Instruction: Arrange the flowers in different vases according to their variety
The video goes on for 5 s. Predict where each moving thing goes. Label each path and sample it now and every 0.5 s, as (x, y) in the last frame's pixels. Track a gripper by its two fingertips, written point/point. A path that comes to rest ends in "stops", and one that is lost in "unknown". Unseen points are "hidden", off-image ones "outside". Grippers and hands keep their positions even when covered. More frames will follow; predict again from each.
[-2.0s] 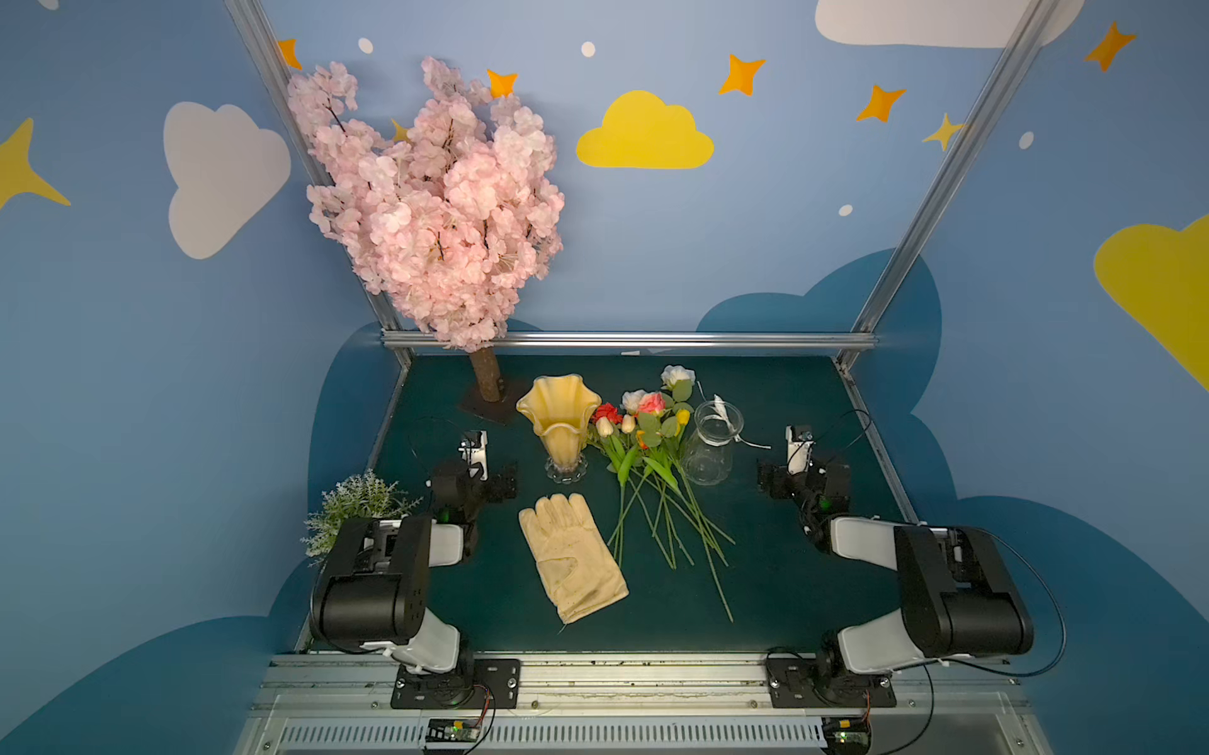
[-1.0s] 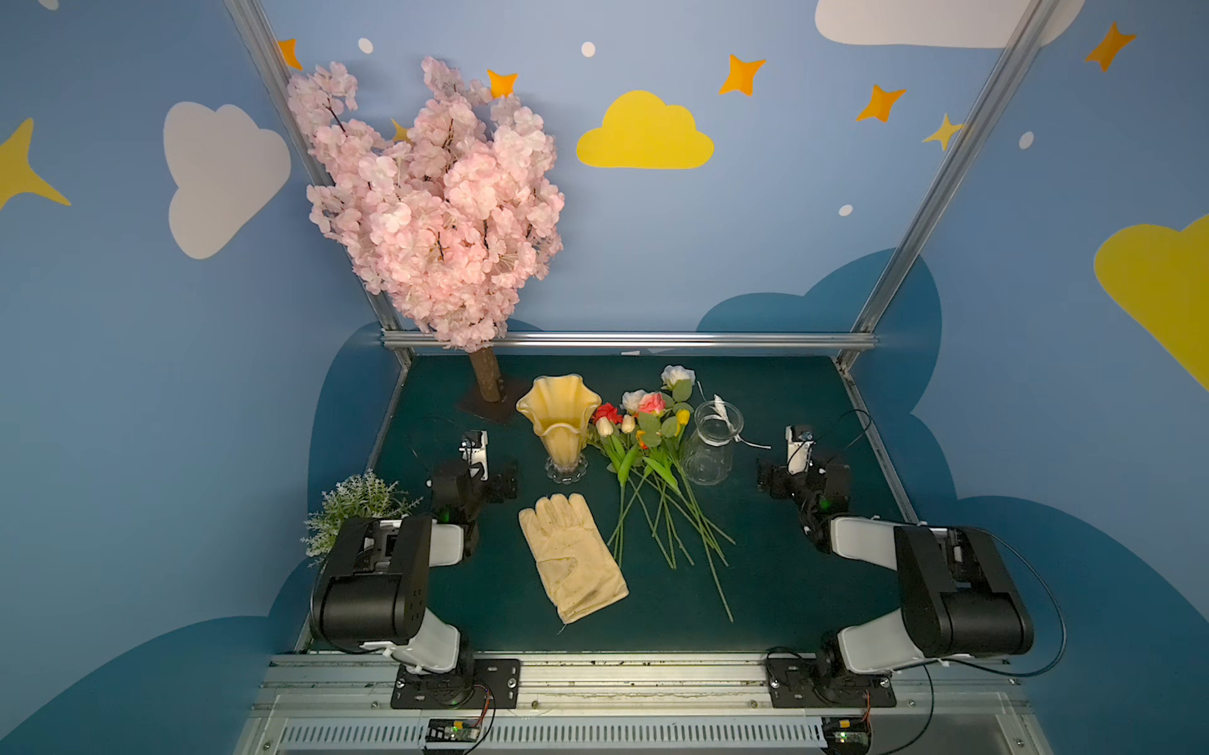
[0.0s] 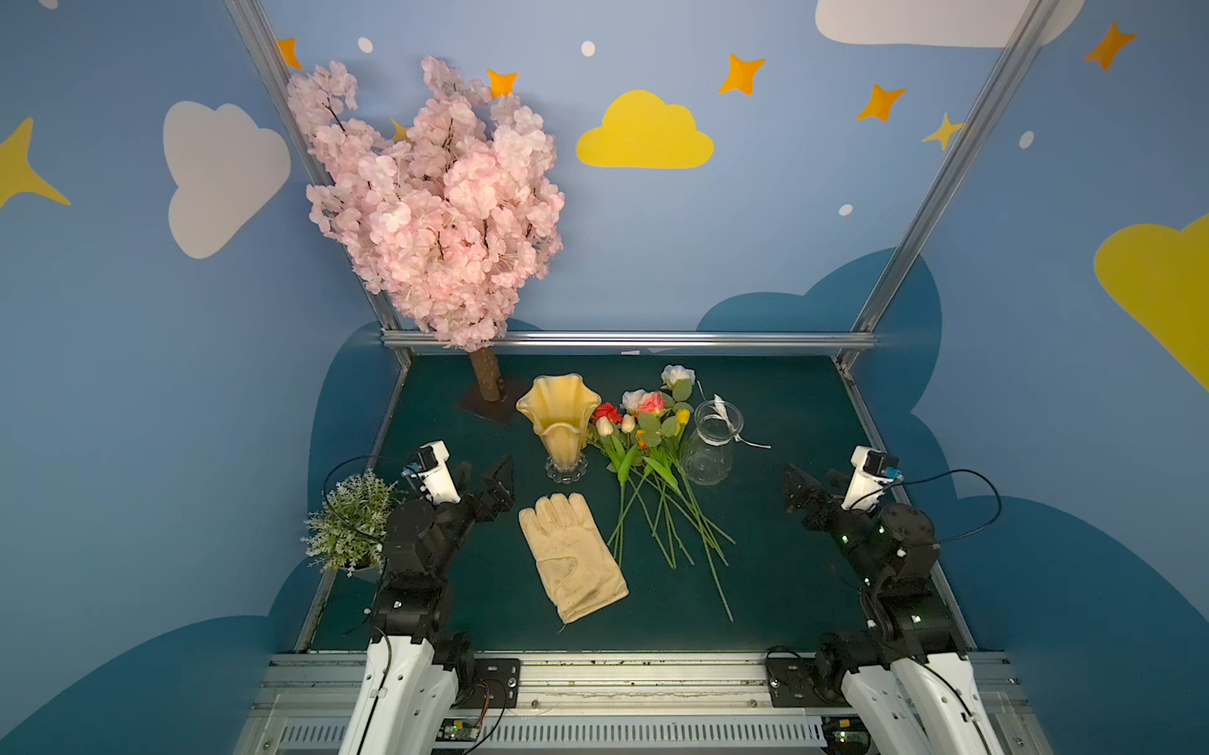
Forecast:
pink rose: (682, 479) (682, 479) (682, 479) (682, 479) (684, 479) (686, 478) (695, 444) (729, 332) (754, 249) (743, 283) (733, 322)
left gripper: (450, 453)/(510, 457) (480, 478)/(514, 483) (508, 480)/(539, 487) (530, 483)/(559, 489) (540, 483)/(568, 491) stops
right gripper: (784, 462)/(841, 459) (725, 504)/(756, 495) (697, 510)/(722, 496) (686, 513)/(707, 499) (689, 510)/(701, 502) (693, 508)/(699, 504) (711, 490)/(717, 486) (723, 406)/(730, 404) (738, 336)/(746, 336) (733, 351)/(741, 351) (736, 396)/(753, 396)

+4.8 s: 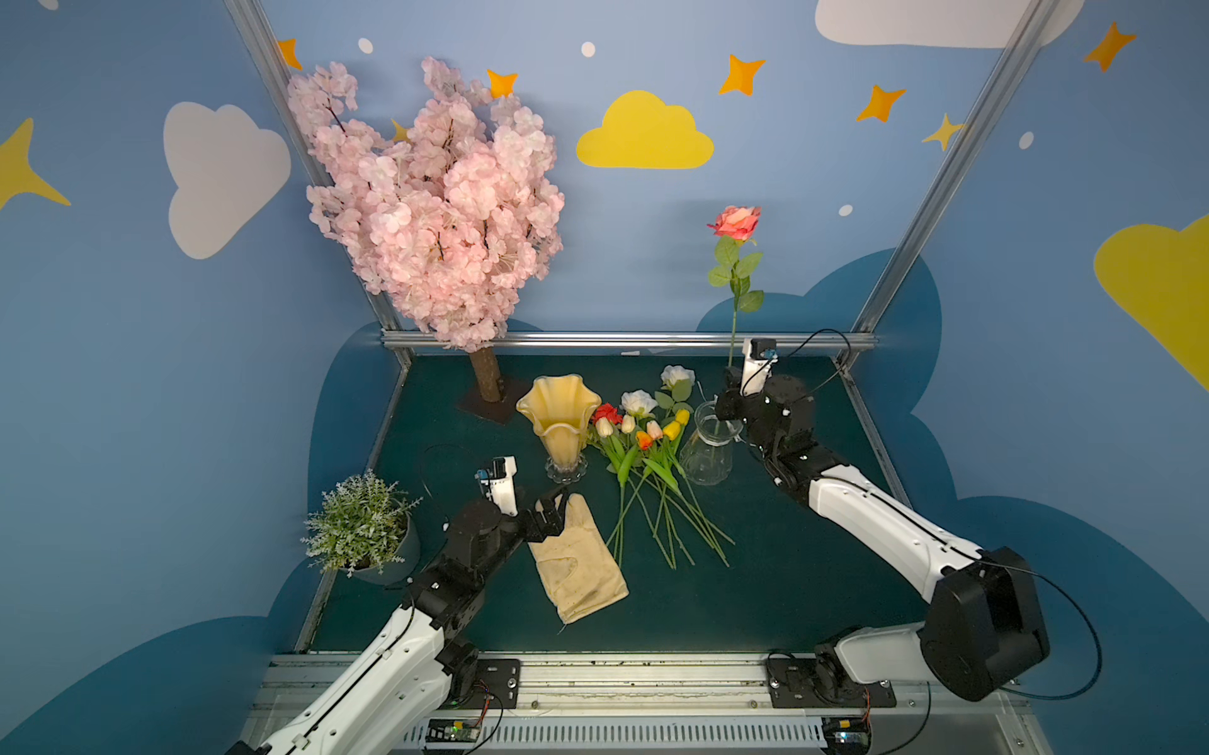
yellow tulip: (646, 474) (646, 474) (646, 474) (646, 474) (646, 474) (646, 474) (645, 474) (633, 464) (623, 444) (625, 406) (592, 352)
orange tulip: (674, 485) (674, 485) (674, 485) (674, 485) (674, 485) (674, 485) (674, 485) (669, 479) (661, 461) (663, 457) (640, 458)
pale pink tulip: (661, 479) (661, 479) (661, 479) (661, 479) (661, 479) (661, 479) (661, 479) (657, 466) (654, 447) (673, 447) (652, 516)
left gripper: (542, 483)/(571, 491) (547, 485)/(576, 493) (562, 486)/(589, 494) (613, 481)/(632, 493) (636, 476)/(655, 489) (639, 474)/(657, 484) (641, 476)/(651, 482) (631, 468)/(637, 472) (618, 453)/(623, 457) (616, 423)/(622, 427) (586, 380)/(593, 382)
right gripper: (725, 377)/(733, 377) (749, 417)/(777, 416) (763, 462)/(807, 459) (751, 507)/(790, 500) (752, 505)/(792, 499) (752, 504)/(792, 498) (752, 504)/(792, 498) (752, 504)/(792, 498) (748, 504)/(788, 498) (727, 513)/(767, 504) (720, 515)/(759, 507)

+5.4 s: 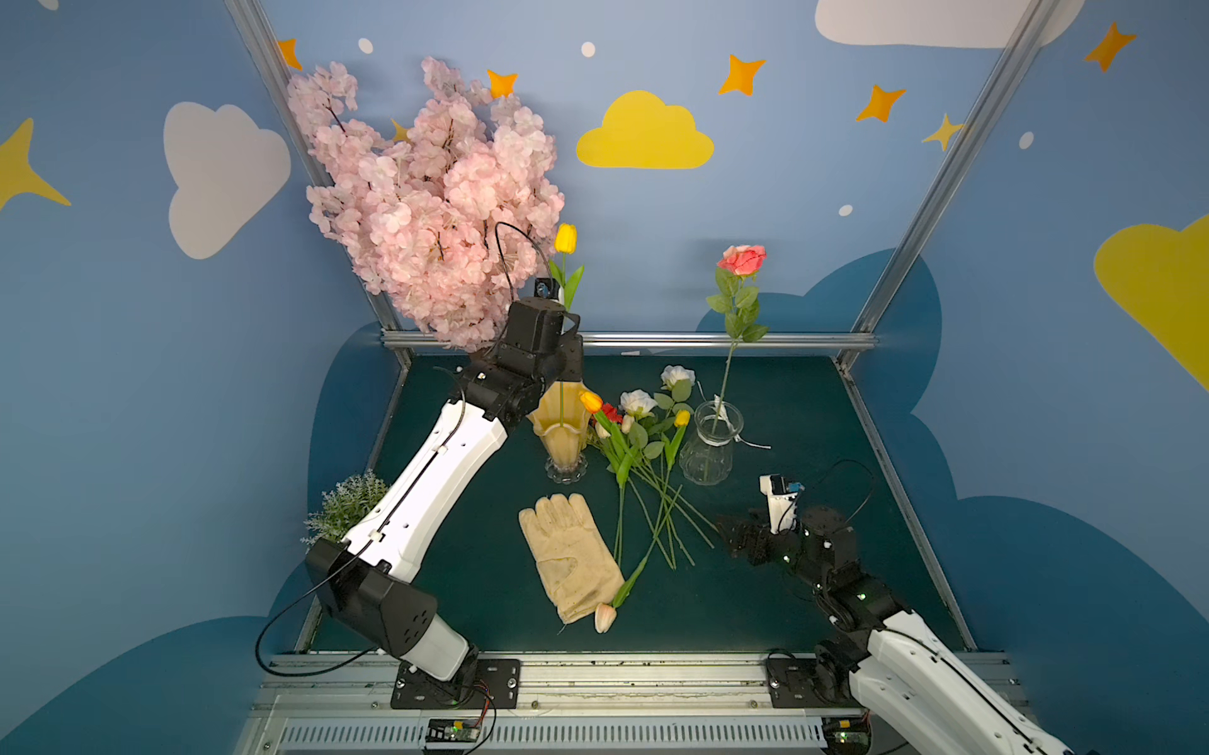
yellow tulip: (565, 310) (557, 324) (547, 368) (542, 389) stops
orange tulip: (622, 459) (622, 459) (622, 459) (622, 459) (622, 459) (625, 453) (628, 442) (610, 407) (578, 356) (554, 351) (549, 385)
left gripper: (563, 345)/(571, 347) (555, 364)/(563, 366) (537, 369)/(560, 372) (511, 434)/(542, 437) (507, 471)/(538, 477) stops
right gripper: (714, 517)/(752, 510) (711, 519)/(747, 508) (698, 527)/(731, 513) (677, 520)/(708, 505) (647, 492)/(674, 478) (631, 470)/(650, 460) (630, 456)/(641, 450) (610, 423)/(618, 420) (576, 377)/(584, 373) (563, 375)/(579, 362) (596, 465)/(622, 442)

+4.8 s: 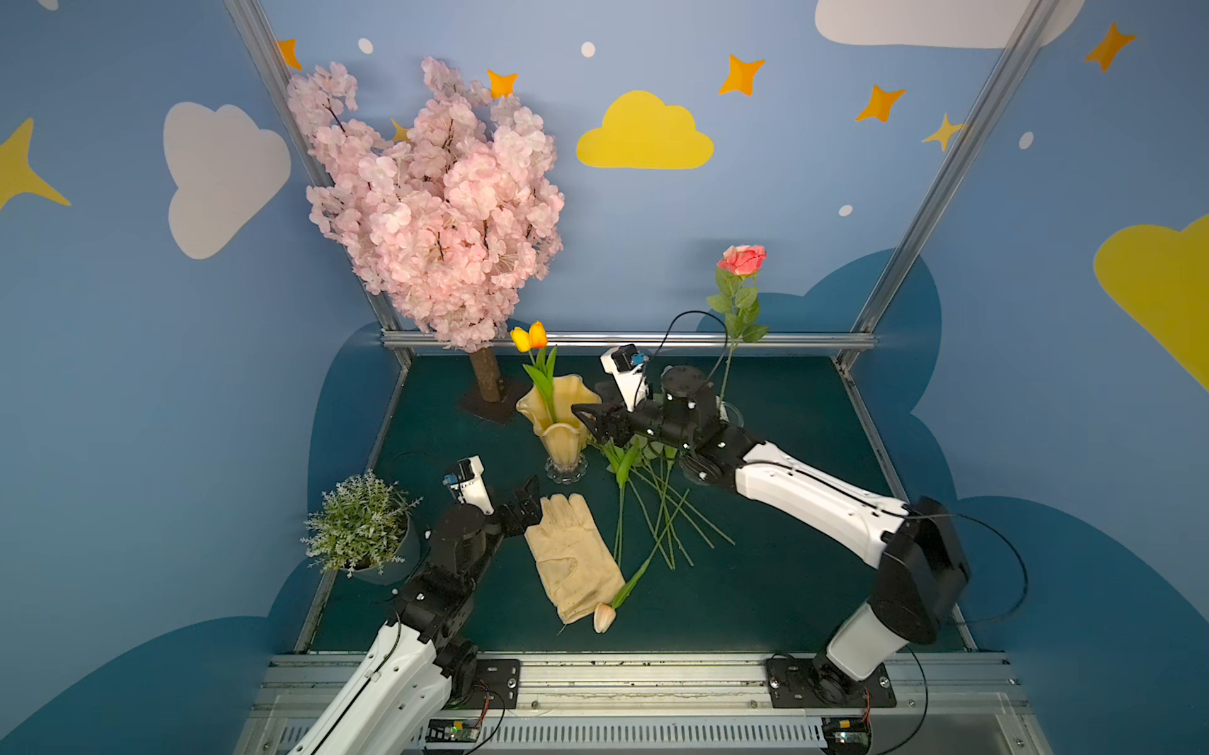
pale pink tulip: (635, 570) (635, 570) (635, 570) (635, 570) (635, 570) (632, 565) (619, 551) (612, 509) (600, 391) (583, 328) (569, 389)
right gripper: (572, 410)/(601, 385) (623, 528)/(646, 508) (642, 560)/(660, 537) (641, 561)/(658, 538) (644, 556)/(654, 542) (645, 550)/(651, 544) (641, 546)/(647, 541) (642, 515)/(647, 509) (608, 412)/(614, 408) (575, 354)/(586, 348) (565, 380)/(589, 367)

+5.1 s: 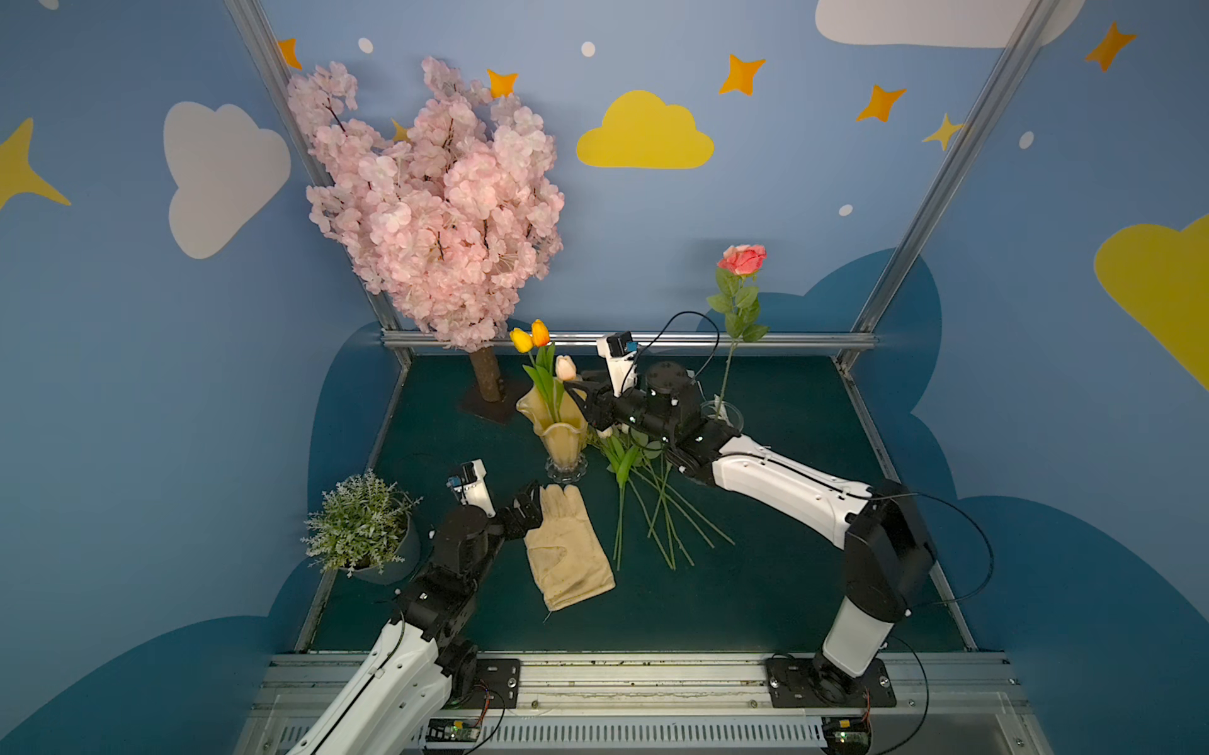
pale pink tulip: (565, 406) (580, 432) (580, 432) (580, 432) (580, 432) (580, 432) (580, 432) (580, 432) (580, 432) hidden (580, 432)
yellow tulip: (669, 464) (669, 464) (669, 464) (669, 464) (669, 464) (669, 464) (668, 465) (664, 459) (653, 390) (606, 299) (555, 293)
left gripper: (512, 478)/(542, 483) (552, 472)/(578, 478) (604, 517)/(625, 530) (645, 530)/(664, 552) (662, 512)/(688, 527) (654, 495)/(674, 505) (656, 490)/(665, 494) (648, 485)/(654, 488) (629, 452)/(636, 455) (593, 400)/(601, 402) (559, 374)/(566, 376)
right gripper: (563, 387)/(589, 372) (667, 423)/(697, 410) (723, 474)/(759, 470) (737, 485)/(773, 479) (745, 487)/(781, 481) (746, 487)/(782, 481) (746, 487)/(782, 482) (744, 489)/(780, 483) (741, 490)/(777, 484) stops

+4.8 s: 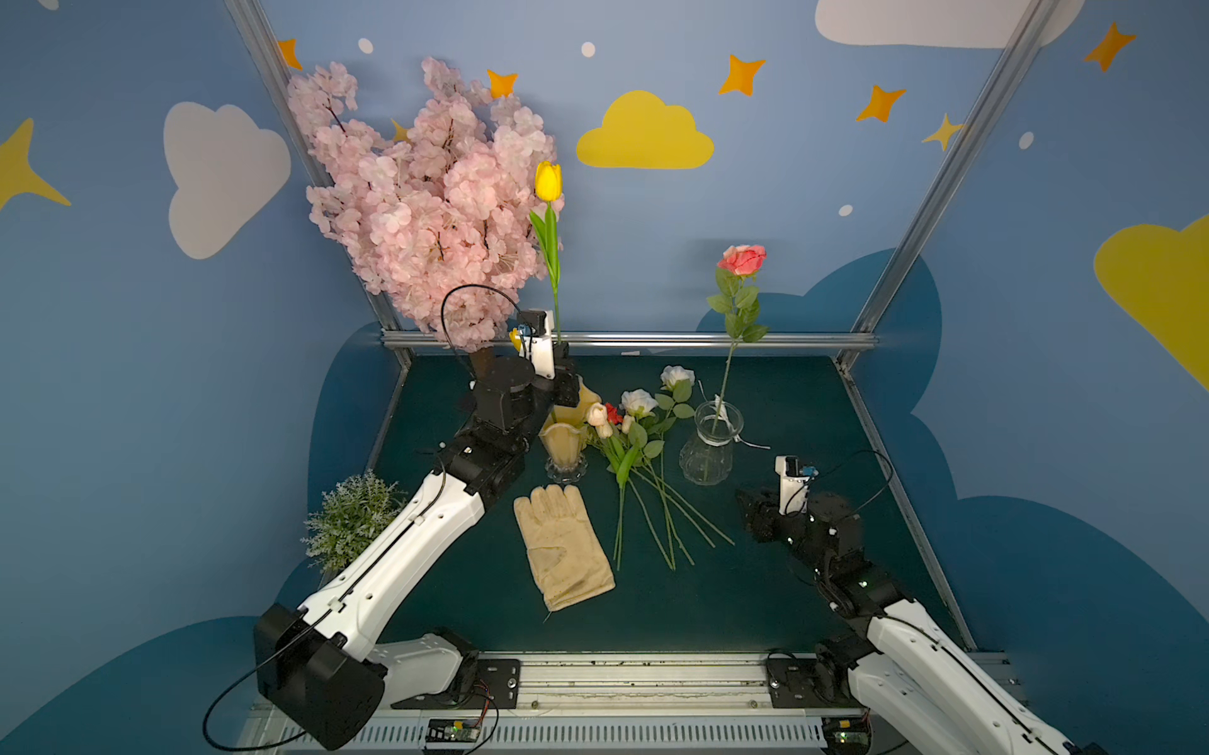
yellow tulip: (553, 266) (557, 334) (572, 393) (584, 404) stops
white rose: (656, 462) (656, 462) (656, 462) (656, 462) (656, 462) (656, 462) (656, 462) (656, 462) (656, 464) (654, 439) (672, 377)
left gripper: (559, 366)/(567, 368) (558, 387)/(565, 389) (523, 403)/(551, 409) (521, 457)/(552, 463) (533, 475)/(562, 481) stops
right gripper: (735, 493)/(771, 487) (732, 494)/(768, 489) (727, 499)/(762, 492) (707, 514)/(739, 502) (676, 503)/(704, 491) (651, 481)/(676, 471) (640, 468)/(665, 460) (641, 465)/(661, 459) (647, 463)/(658, 460) (657, 450)/(664, 448) (678, 411)/(686, 409)

